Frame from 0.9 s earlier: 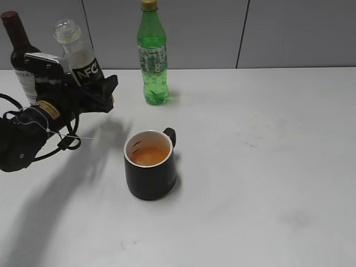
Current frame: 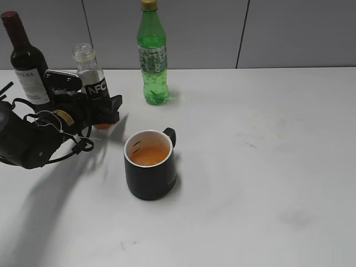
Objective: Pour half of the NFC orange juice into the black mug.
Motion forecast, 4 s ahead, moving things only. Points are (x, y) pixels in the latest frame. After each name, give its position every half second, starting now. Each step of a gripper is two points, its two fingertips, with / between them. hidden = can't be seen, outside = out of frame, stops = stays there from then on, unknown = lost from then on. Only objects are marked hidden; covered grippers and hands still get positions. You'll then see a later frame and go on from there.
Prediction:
robot's left gripper: (101, 92)/(121, 99) (96, 93)/(122, 102) (74, 105)/(103, 113) (37, 103)/(70, 113) outside outside stops

